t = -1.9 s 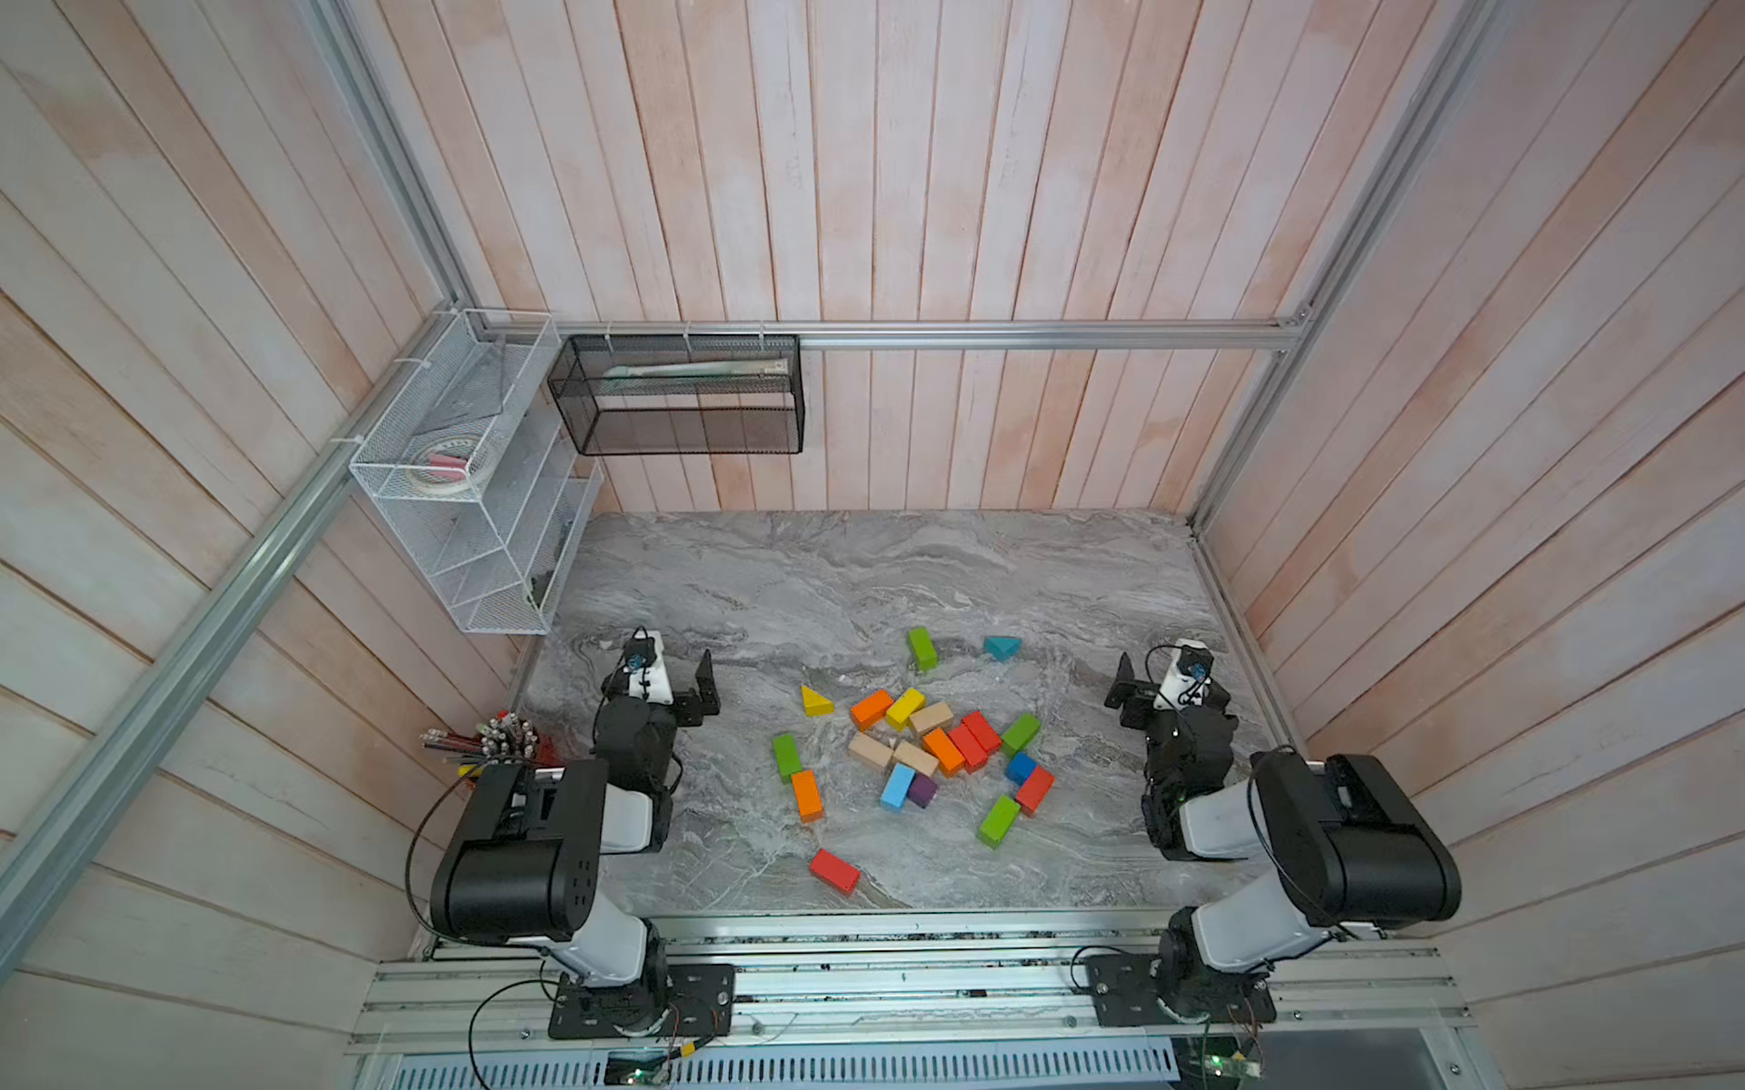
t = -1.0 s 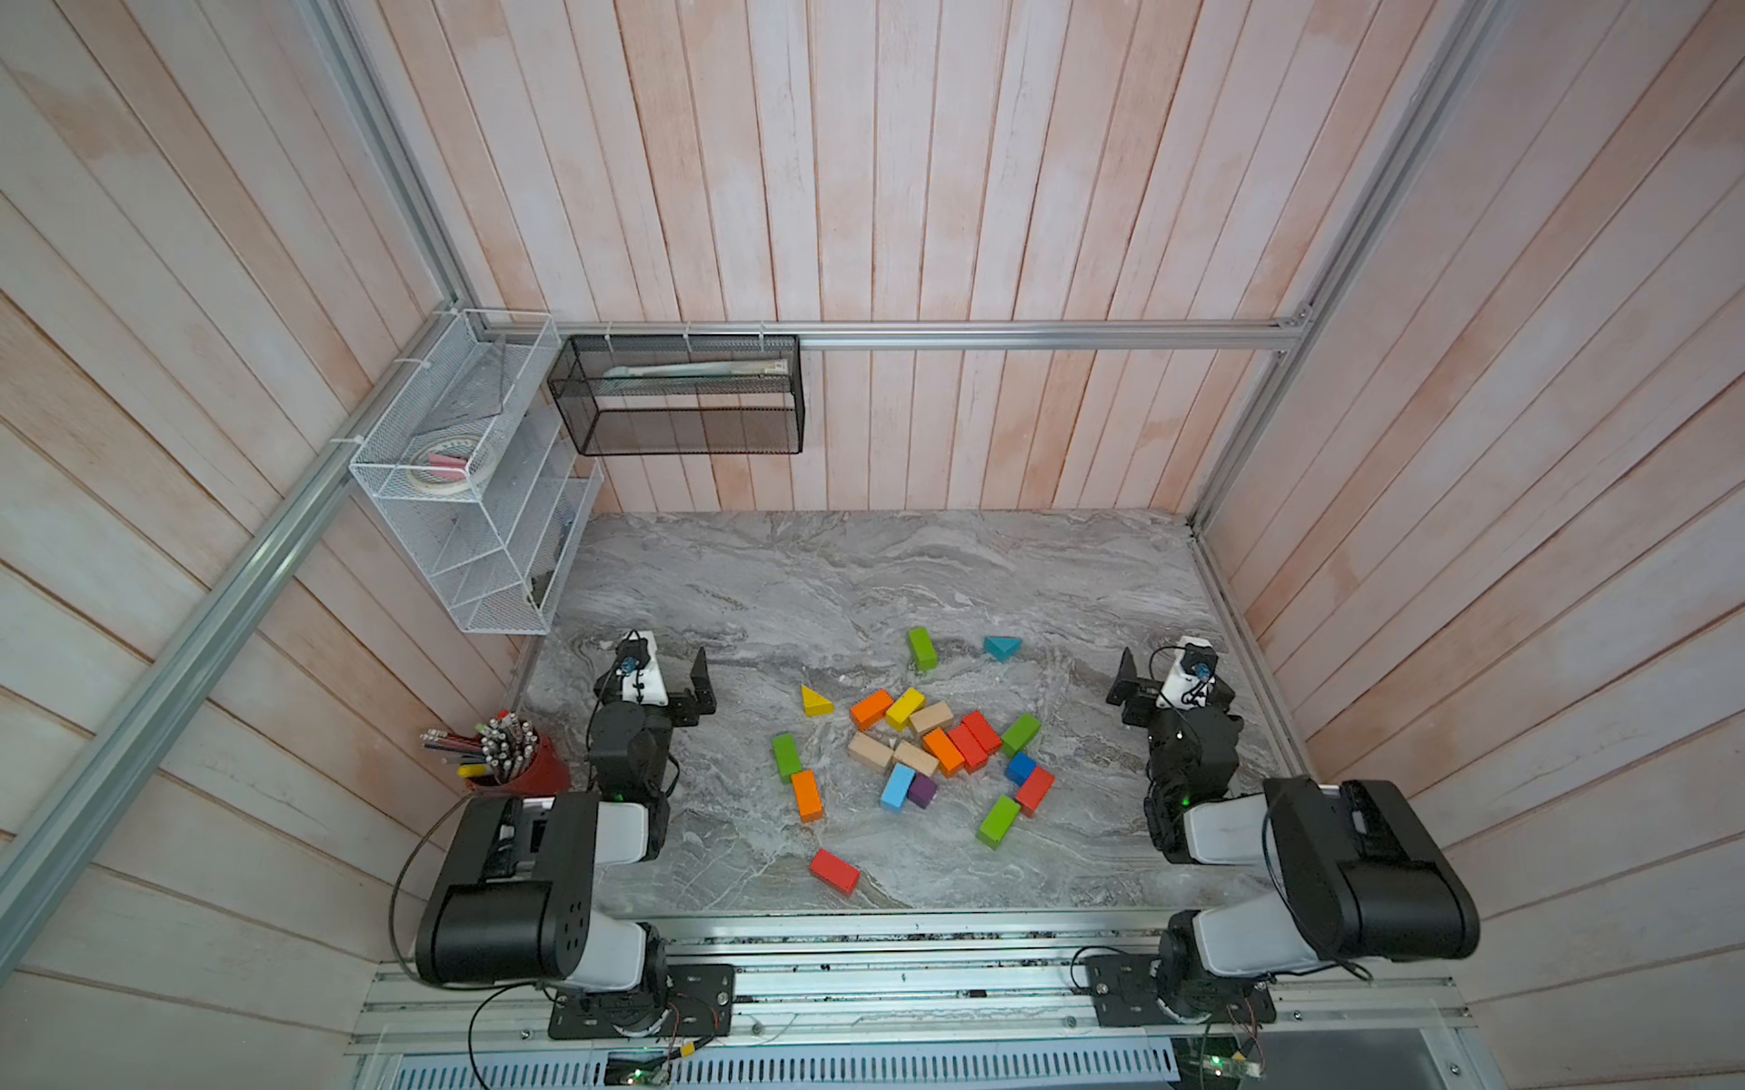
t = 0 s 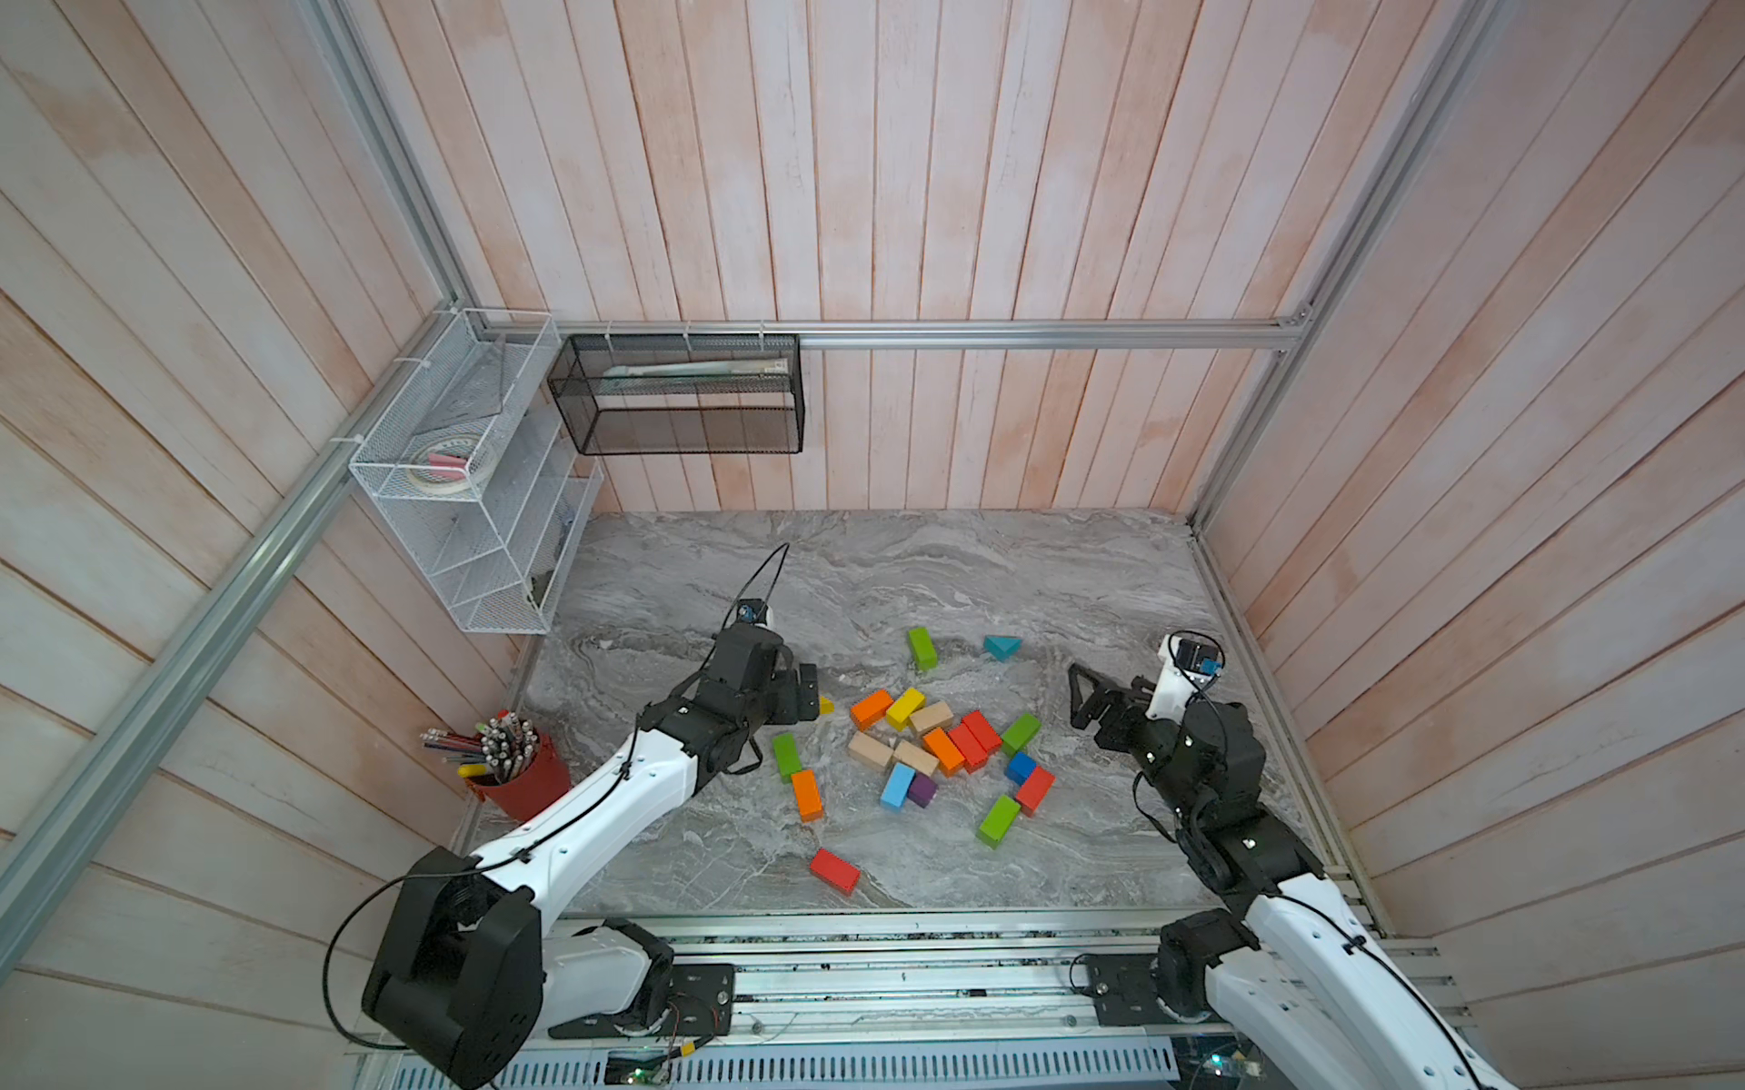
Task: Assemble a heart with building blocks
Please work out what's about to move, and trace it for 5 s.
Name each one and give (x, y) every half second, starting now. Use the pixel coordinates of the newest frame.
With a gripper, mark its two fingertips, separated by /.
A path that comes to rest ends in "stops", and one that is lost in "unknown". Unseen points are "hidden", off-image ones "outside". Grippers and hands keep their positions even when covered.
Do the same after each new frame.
robot's left gripper: (744, 678)/(811, 677) (767, 722)/(821, 722) (775, 715)/(822, 717) (775, 715)/(817, 715) (781, 707)/(821, 706) (786, 703)/(824, 702) (784, 695)/(823, 693) (775, 655)/(819, 656) (749, 653)/(804, 673) (751, 662)/(808, 685) (788, 676)/(841, 710)
robot's right gripper: (1075, 667)/(1133, 680) (1068, 696)/(1125, 707) (1068, 699)/(1125, 710) (1067, 699)/(1125, 711) (1068, 699)/(1125, 711) (1068, 699)/(1125, 711) (1063, 699)/(1119, 712) (996, 672)/(1048, 680) (890, 668)/(934, 672) (856, 690)/(894, 694) (834, 702)/(871, 708)

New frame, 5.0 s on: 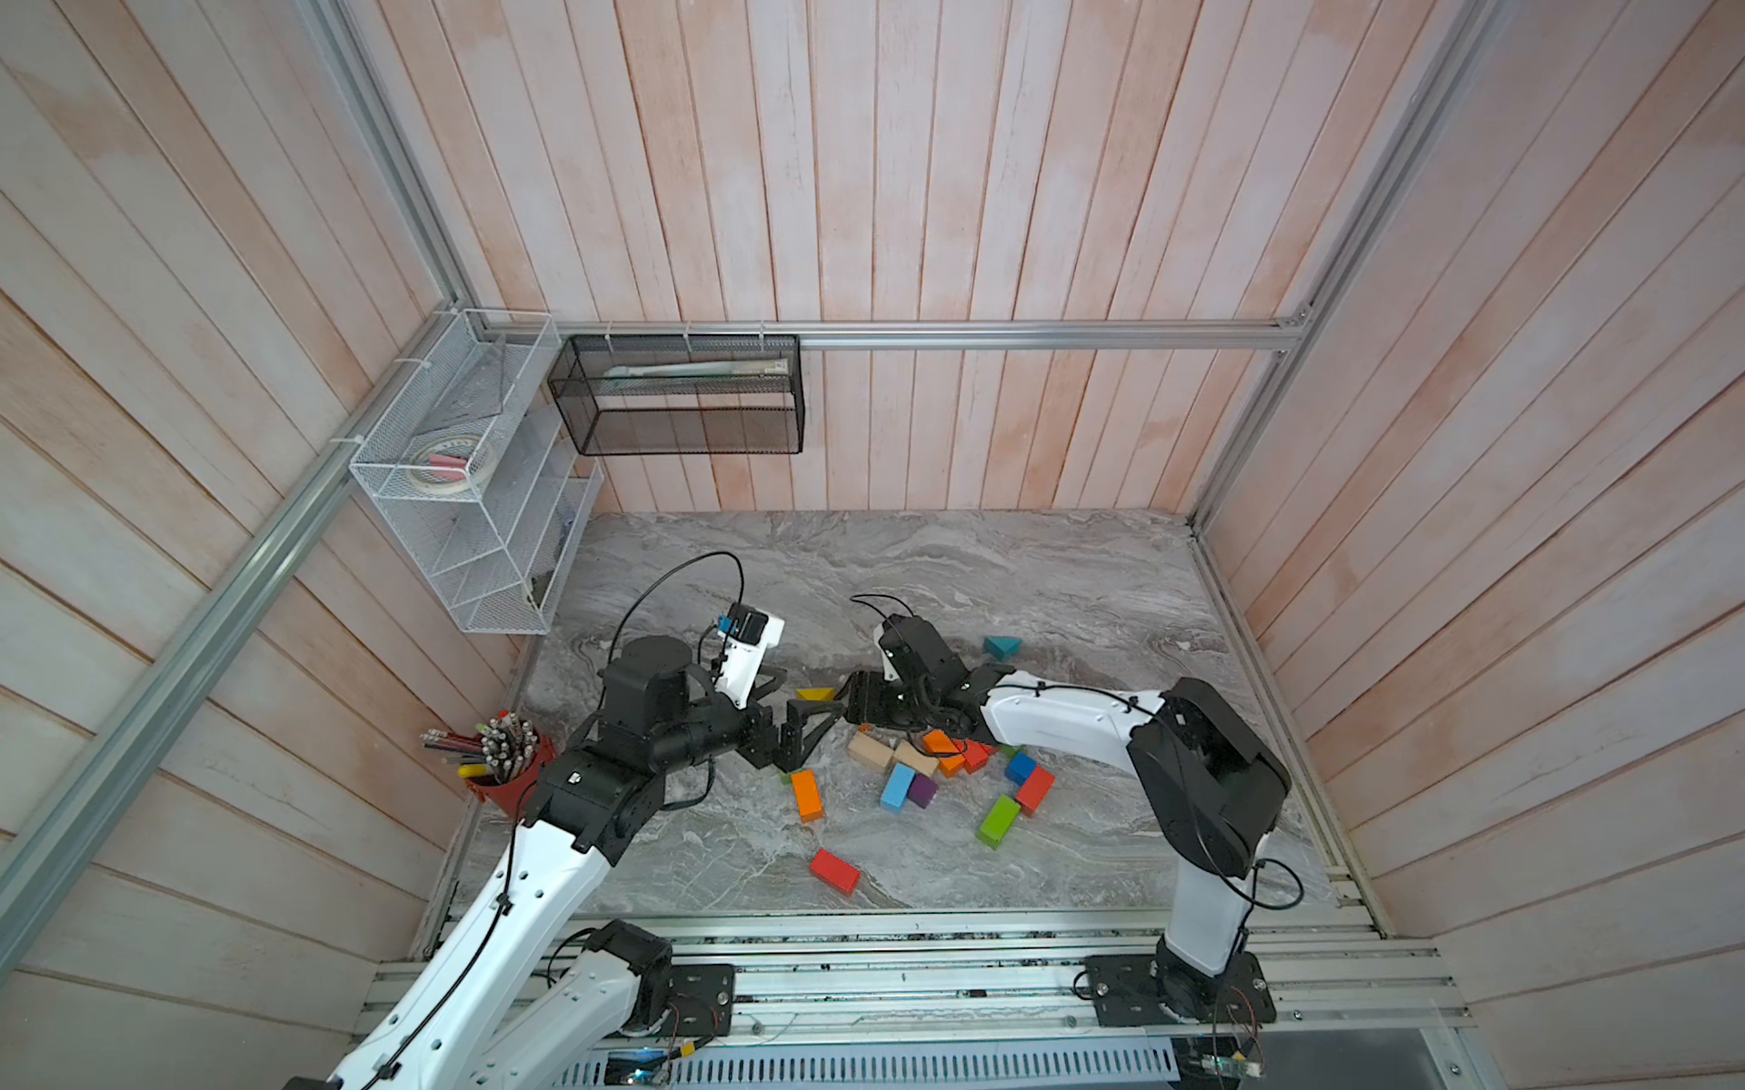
orange rectangular block: hidden hidden hidden (870, 708) hidden hidden hidden (782, 673) hidden hidden hidden
robot's left gripper: (788, 676)/(841, 710) (780, 673)/(834, 714) (784, 677)/(837, 718) (787, 678)/(838, 720) (787, 678)/(838, 720) (787, 678)/(838, 720) (762, 669)/(820, 712) (764, 703)/(818, 747) stops
robot's right gripper: (834, 702)/(871, 708) (833, 713)/(870, 720) (839, 712)/(879, 719) (847, 682)/(881, 685) (843, 697)/(874, 695) (859, 701)/(878, 697) (845, 695)/(863, 686) (779, 683)/(794, 670) (752, 699)/(766, 684) (762, 703)/(776, 688) (767, 704)/(780, 689)

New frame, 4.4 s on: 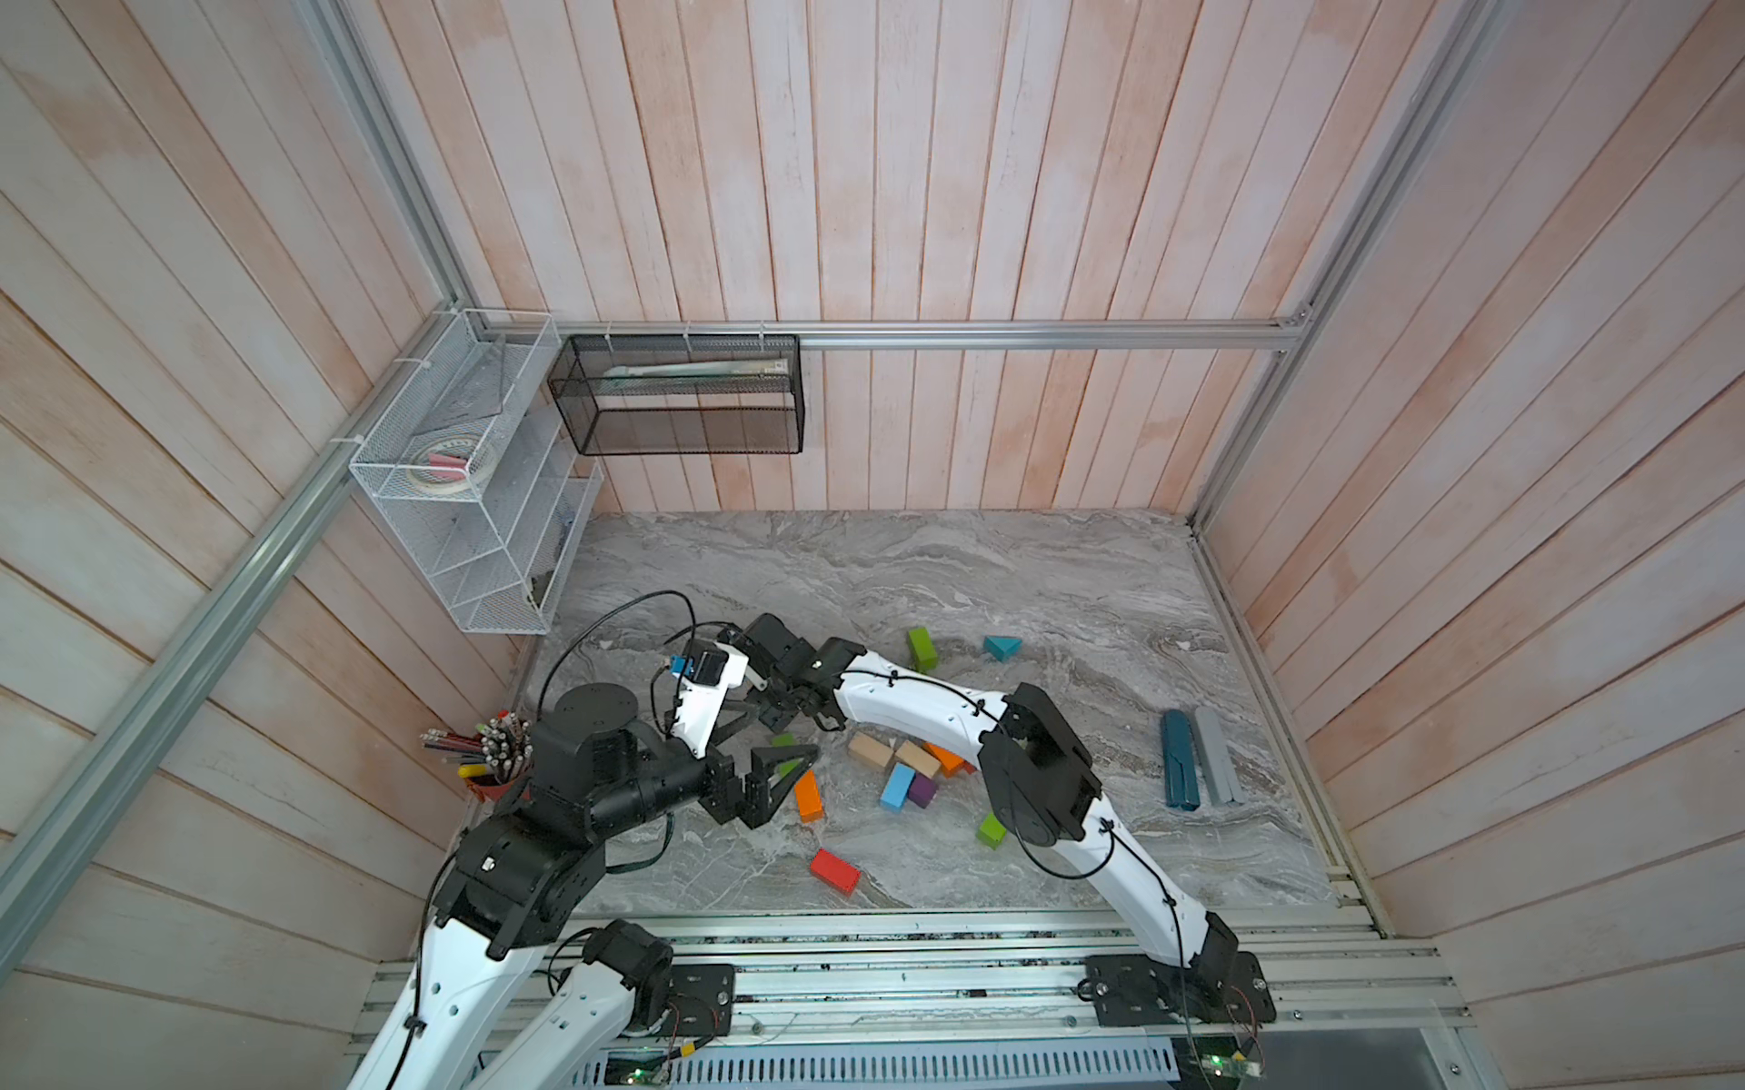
natural wood block: (870, 749) (870, 749) (870, 749) (870, 749) hidden hidden hidden (878, 744) (878, 718) (847, 689) (844, 687)
robot's right gripper: (759, 701)/(773, 687) (767, 705)/(780, 690) (765, 702)/(782, 683) (778, 703)/(796, 683) (838, 747)/(862, 722) (851, 748)/(870, 735) (841, 744)/(867, 730) (855, 735)/(871, 729) (869, 685)/(884, 687) stops

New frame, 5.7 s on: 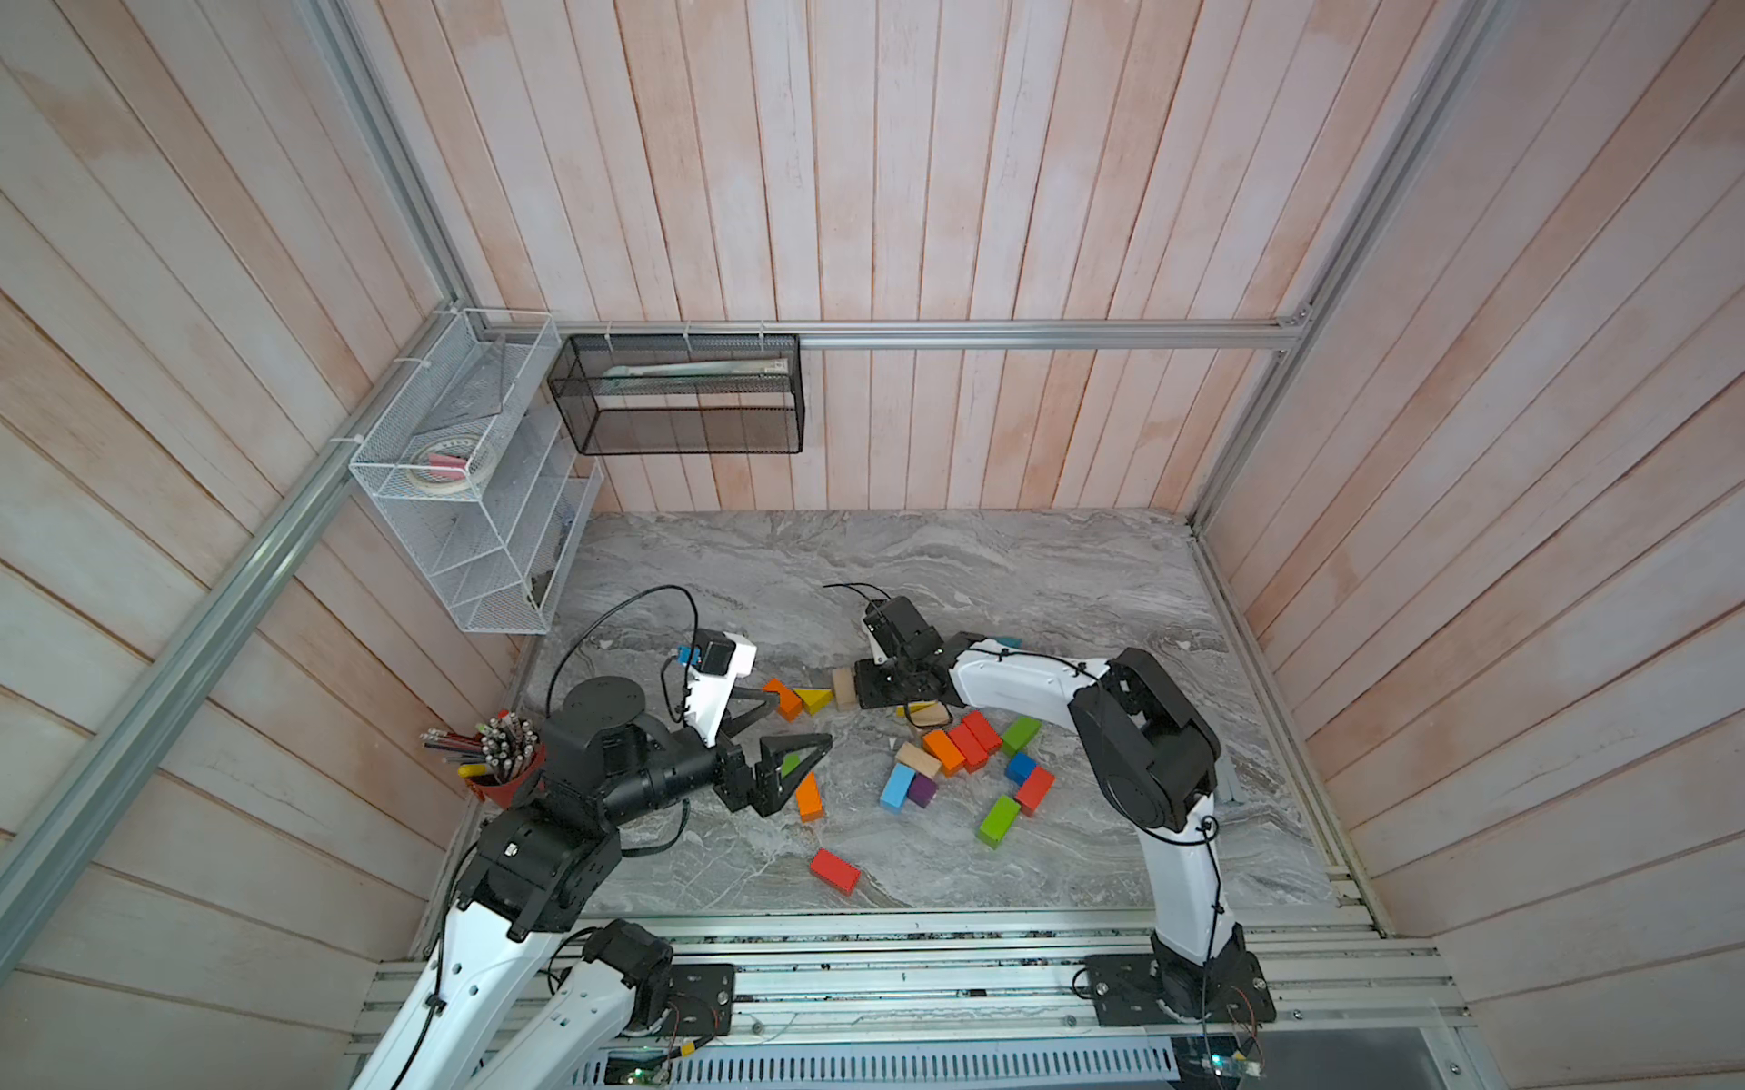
robot's right gripper: (858, 690)/(864, 689) (844, 695)/(850, 694) (841, 704)/(866, 688) (824, 700)/(855, 664) (820, 707)/(850, 665) (821, 693)/(842, 665) (825, 698)/(848, 671) (821, 707)/(851, 673) (791, 648)/(810, 632) (776, 667)/(792, 657) (779, 670)/(794, 661)

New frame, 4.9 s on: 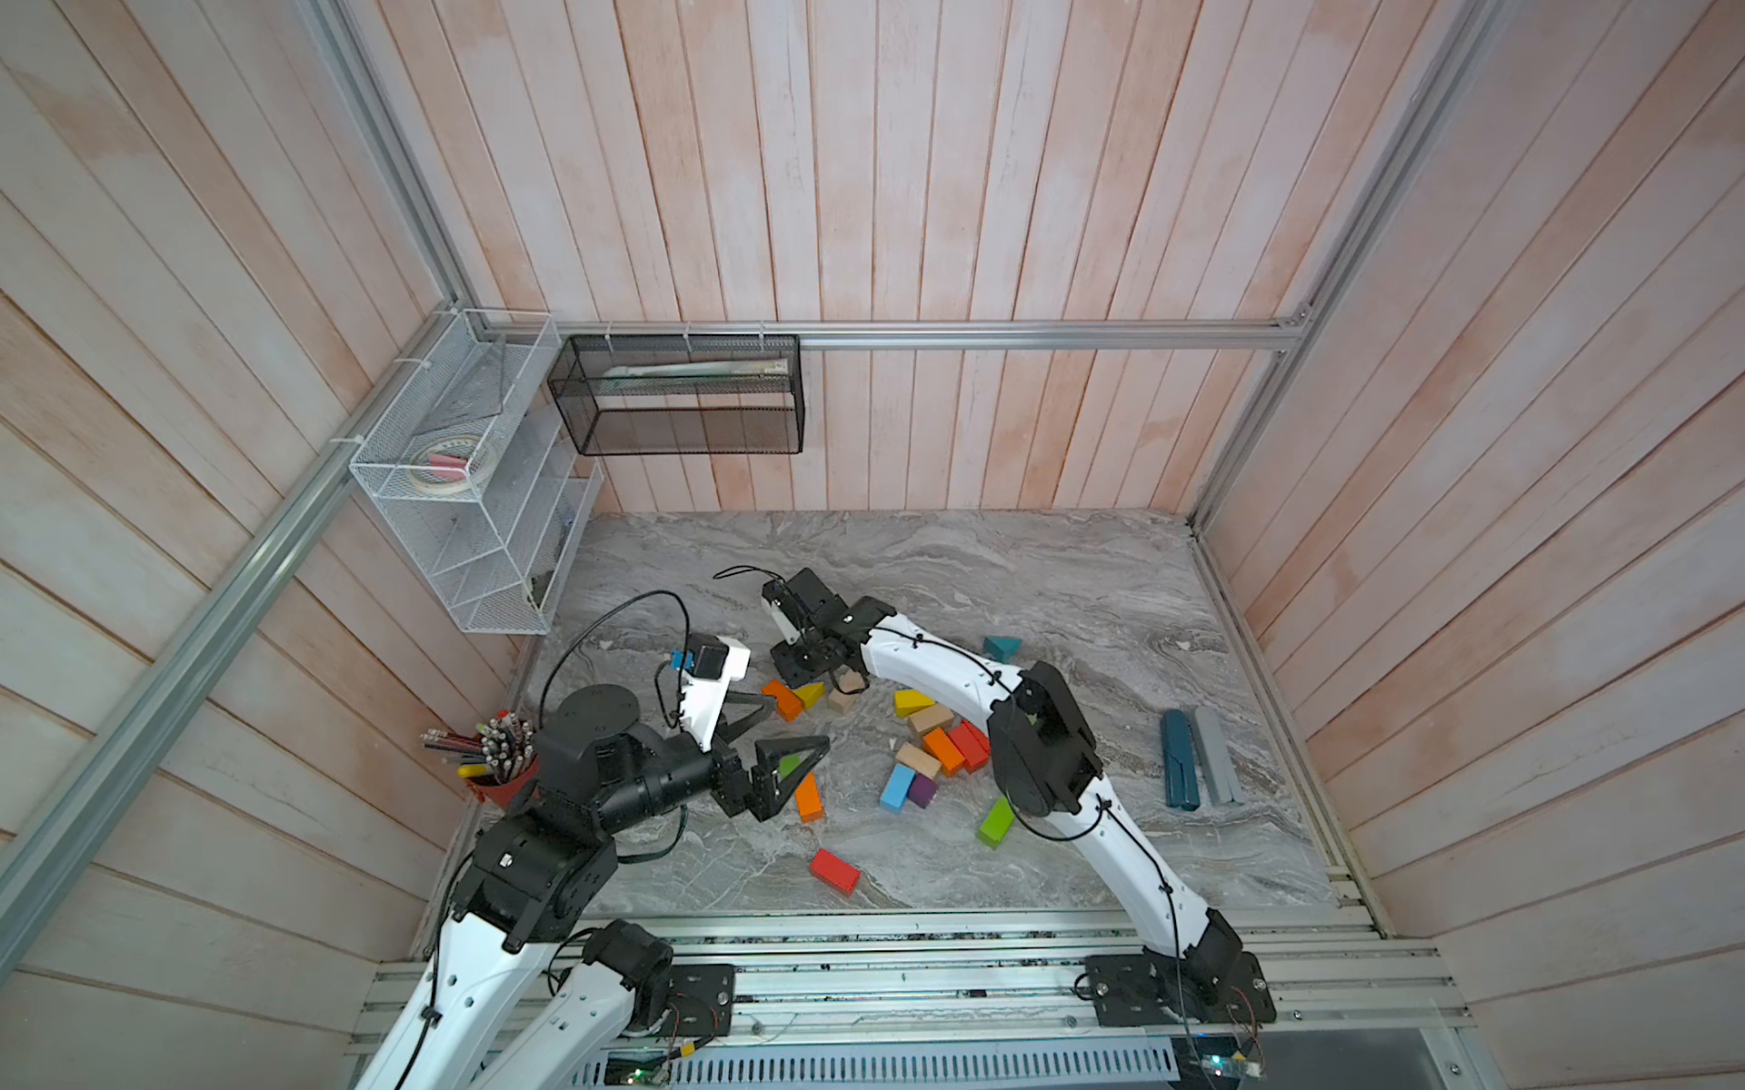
robot's left gripper: (779, 703)/(828, 743) (779, 702)/(828, 742) (779, 702)/(828, 742) (777, 700)/(828, 735) (751, 705)/(812, 697) (732, 711)/(780, 677) (714, 707)/(742, 677) (719, 703)/(742, 678) (723, 702)/(746, 678) (748, 706)/(763, 689) (764, 708)/(778, 694)
robot's right gripper: (779, 668)/(794, 659) (783, 681)/(798, 672) (791, 688)/(805, 677) (794, 669)/(808, 659) (856, 678)/(874, 667) (849, 685)/(870, 666) (803, 706)/(836, 667) (802, 711)/(834, 671) (794, 701)/(828, 662) (802, 698)/(837, 661) (820, 674)/(860, 643)

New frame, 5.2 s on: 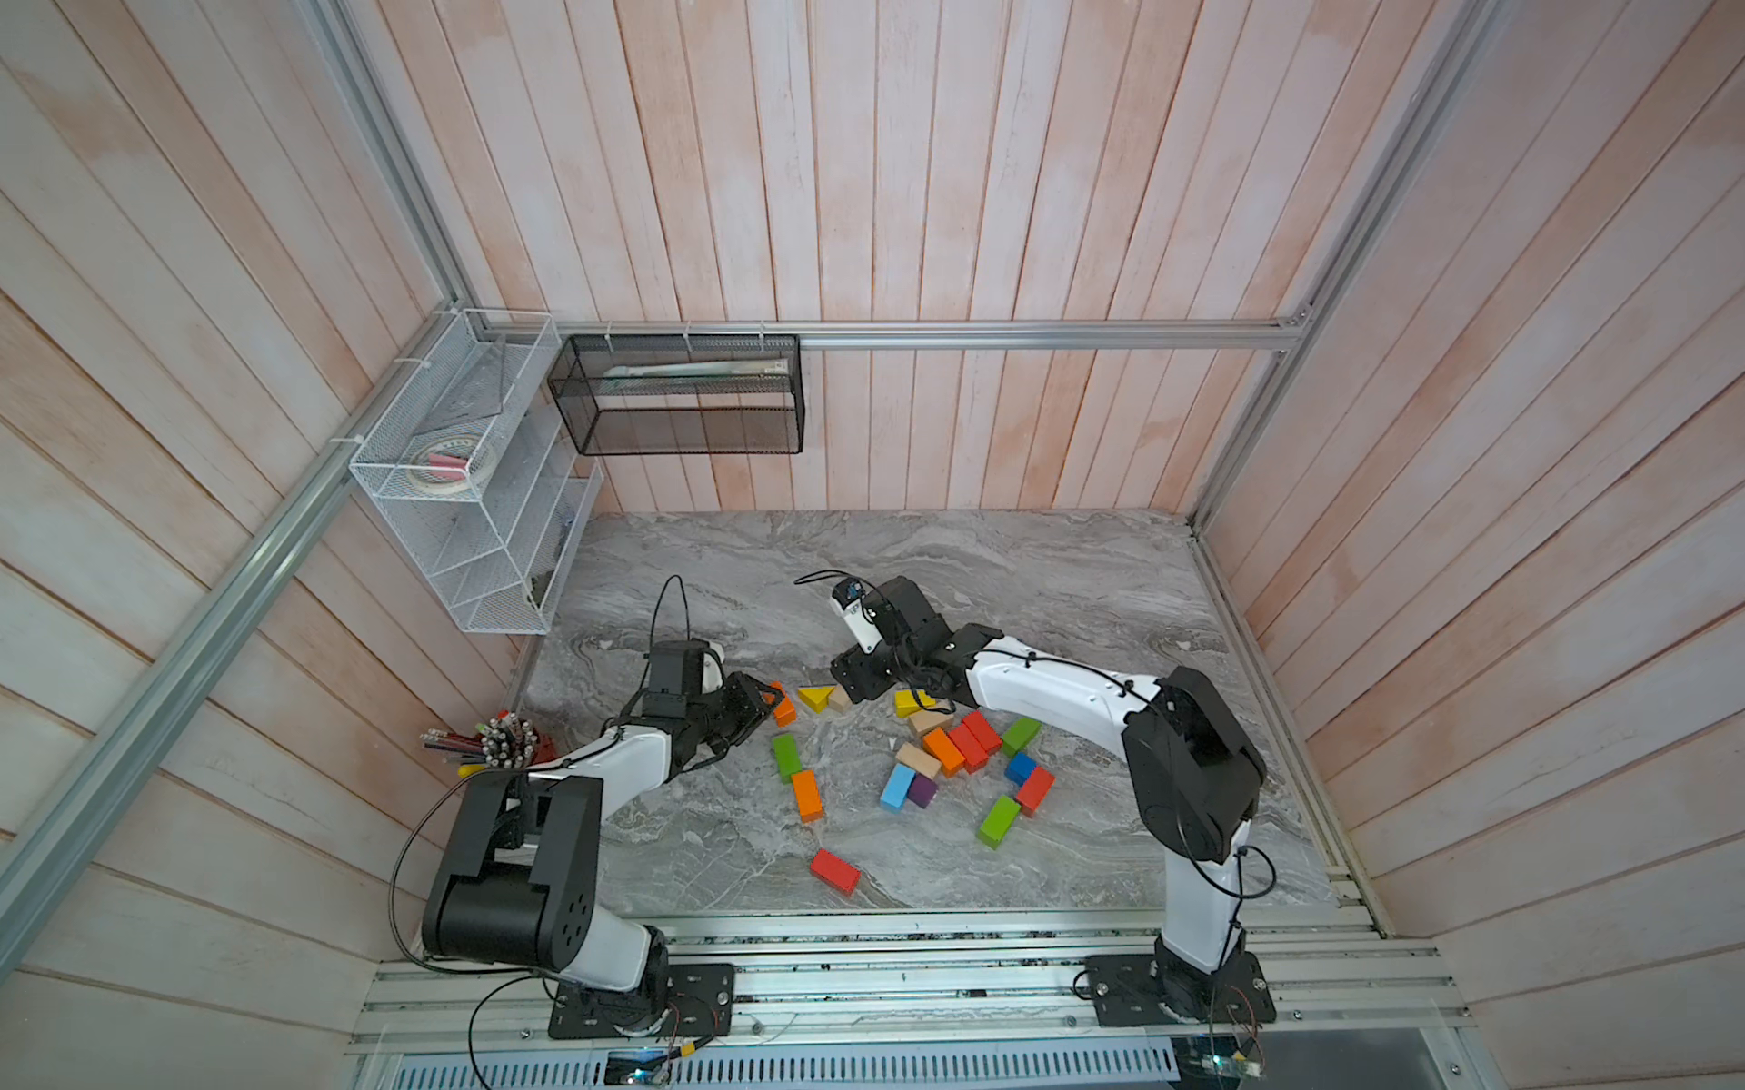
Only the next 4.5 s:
green rectangular block: (785, 755) (785, 755) (785, 755) (785, 755) (785, 755) (785, 755) (783, 757) (778, 758) (763, 738) (750, 728)
robot's left gripper: (769, 709)/(782, 695) (777, 716)/(790, 703) (780, 707)/(793, 693) (775, 706)/(789, 692) (776, 702)/(790, 689) (762, 718)/(789, 701) (771, 755)/(804, 743) (772, 751)/(790, 747) (757, 725)/(776, 729) (744, 713)/(761, 720)
robot's right gripper: (830, 672)/(871, 643) (841, 676)/(882, 648) (847, 683)/(887, 655) (849, 684)/(889, 657) (850, 687)/(890, 659) (866, 706)/(905, 680) (901, 746)/(940, 720) stops

